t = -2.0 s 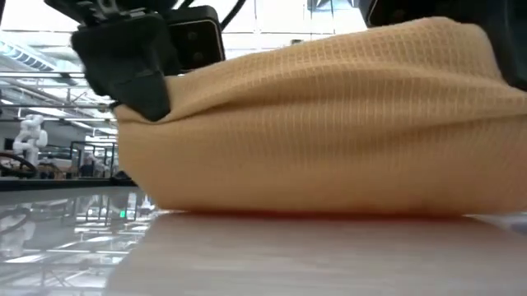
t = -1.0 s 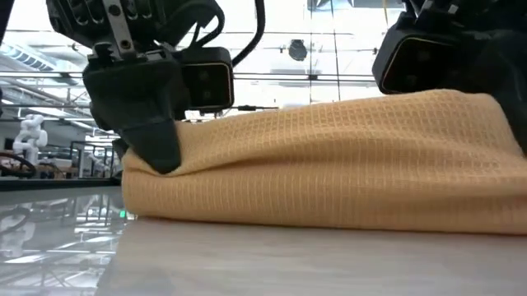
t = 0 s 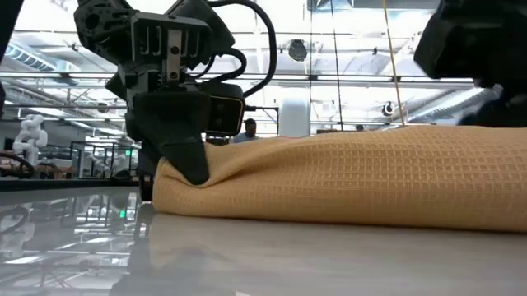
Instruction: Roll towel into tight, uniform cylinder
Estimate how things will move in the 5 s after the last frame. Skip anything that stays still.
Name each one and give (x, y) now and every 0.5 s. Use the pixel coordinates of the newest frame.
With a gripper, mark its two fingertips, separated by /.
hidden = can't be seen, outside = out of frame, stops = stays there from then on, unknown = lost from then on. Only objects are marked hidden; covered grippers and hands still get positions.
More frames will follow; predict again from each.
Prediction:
tan waffle-weave towel: (383, 178) (383, 179) (383, 183) (382, 185) (381, 187) (380, 187) (380, 187) (383, 189) stops
robot's left gripper: (196, 197)/(197, 186) (202, 198)/(204, 187) (207, 199)/(210, 189) (217, 204)/(215, 181) (241, 143)/(230, 107) (212, 104)/(190, 64) (196, 85)/(177, 76) (237, 135)/(229, 149) (252, 137)/(245, 138) (228, 109)/(213, 110) (247, 169)/(208, 221)
robot's right gripper: outside (515, 1)/(454, 64) (473, 128)/(439, 145) (451, 199)/(451, 199) (460, 211)/(460, 211) (464, 214)/(464, 214) (463, 214)/(463, 214) (473, 217)/(472, 217) (484, 222)/(484, 222) (486, 226)/(486, 226) (486, 226)/(486, 226)

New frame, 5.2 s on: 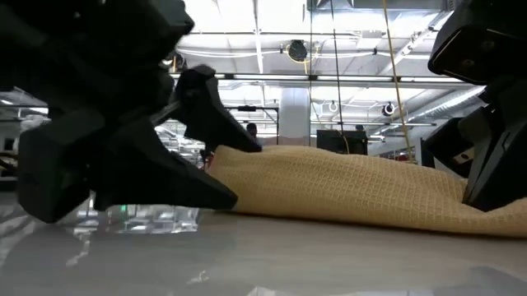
tan waffle-weave towel: (385, 192) (385, 192) (383, 191) (365, 186) (339, 182) (343, 182) (344, 181) (343, 179) (333, 176) (327, 176) (325, 174)
robot's left gripper: (257, 160)/(229, 212) (271, 168)/(239, 207) (264, 199)/(249, 208) (205, 232)/(203, 231) (201, 227)/(202, 221) (212, 222)/(213, 215) (221, 217)/(222, 211) (231, 207)/(236, 188) (220, 109)/(209, 70) (232, 106)/(213, 110) (242, 150)/(234, 182)
robot's right gripper: (486, 226)/(486, 226) (486, 227)/(486, 227) (473, 223)/(473, 223) (473, 141)/(449, 148) outside/(423, 162) (476, 187)/(407, 160) (478, 220)/(405, 201) (455, 219)/(406, 208) (426, 214)/(408, 210) (416, 212)/(406, 210) (416, 212)/(406, 212)

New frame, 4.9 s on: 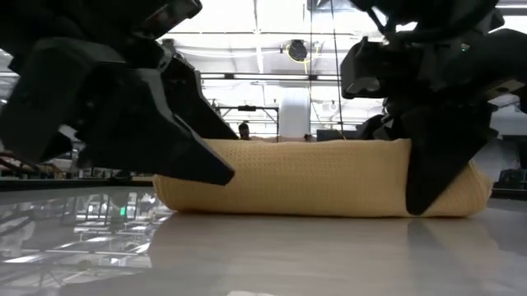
tan waffle-weave towel: (324, 177) (329, 165) (334, 158) (334, 165) (334, 173) (331, 175) (327, 177) (326, 180) (323, 182) (315, 183) (312, 183)
robot's left gripper: (239, 144)/(229, 177) (249, 171)/(244, 178) (235, 151)/(234, 142) (230, 166)/(230, 161) (231, 177)/(232, 172) (234, 178)/(235, 173) (236, 178)/(237, 173) (244, 175)/(245, 170) (208, 155)/(207, 127) (236, 68)/(221, 38) (229, 161)/(217, 169)
robot's right gripper: (416, 213)/(406, 212) (428, 201)/(417, 204) (452, 180)/(438, 189) (506, 169)/(466, 193) (455, 127)/(416, 154) (467, 98)/(412, 110) (438, 149)/(387, 140) (435, 198)/(386, 182) (432, 219)/(385, 203) (417, 215)/(377, 207) (409, 210)/(374, 210)

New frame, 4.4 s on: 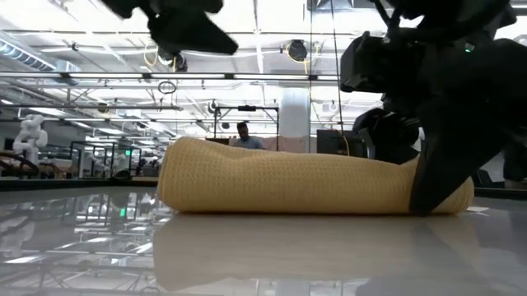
robot's left gripper: (237, 50)/(222, 11) (230, 153)/(219, 155) (231, 168)/(229, 184) (229, 155)/(214, 171) (212, 194)/(195, 205) (207, 203)/(192, 208) (207, 203)/(192, 208) (208, 203)/(193, 208) (178, 194)/(155, 197) (233, 46)/(219, 5) (292, 102)/(291, 67)
robot's right gripper: (418, 215)/(377, 205) (410, 211)/(374, 209) (413, 209)/(376, 212) (408, 211)/(373, 211) (401, 213)/(367, 209) (408, 181)/(376, 177) (416, 154)/(386, 157) (433, 160)/(400, 164) (425, 172)/(399, 176) (425, 172)/(399, 176) (377, 73)/(359, 95)

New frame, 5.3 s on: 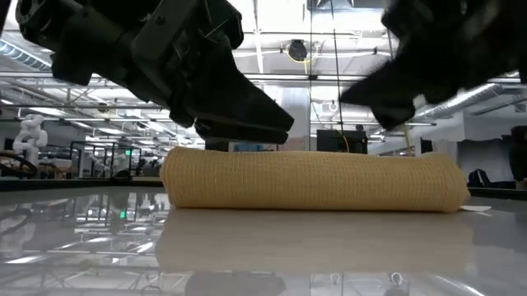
tan waffle-weave towel: (315, 181) (307, 188) (302, 184) stops
robot's left gripper: (287, 136)/(290, 120) (255, 175)/(256, 172) (256, 138)/(255, 131) (263, 85)/(262, 75) (236, 62)/(236, 52) (226, 10)/outside (172, 4)/outside (170, 44)/(165, 34) (150, 68)/(149, 68) (138, 71)/(137, 71) (148, 74)/(148, 74)
robot's right gripper: (344, 88)/(339, 95) (332, 176)/(332, 176) (323, 139)/(323, 139) (326, 82)/(326, 82) (278, 122)/(278, 122) (276, 107)/(276, 107) (365, 16)/(365, 17) (417, 45)/(417, 45) (425, 66)/(425, 66) (422, 52)/(422, 52) (403, 62)/(403, 62)

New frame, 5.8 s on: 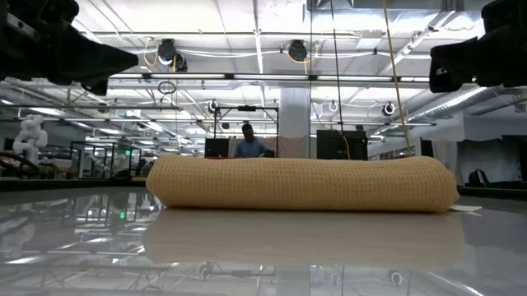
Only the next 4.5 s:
robot's left gripper: (135, 63)/(135, 63) (145, 52)/(144, 52) (137, 58)/(137, 58) (119, 64)/(119, 64) (107, 70)/(107, 70) (109, 63)/(109, 63) (109, 58)/(109, 58) (124, 68)/(123, 68) stops
robot's right gripper: (430, 55)/(430, 55) (440, 63)/(439, 63) (440, 65)/(439, 66) (432, 66)/(432, 66) (435, 64)/(434, 64) (433, 46)/(433, 46) (429, 68)/(429, 68) (422, 72)/(422, 72) stops

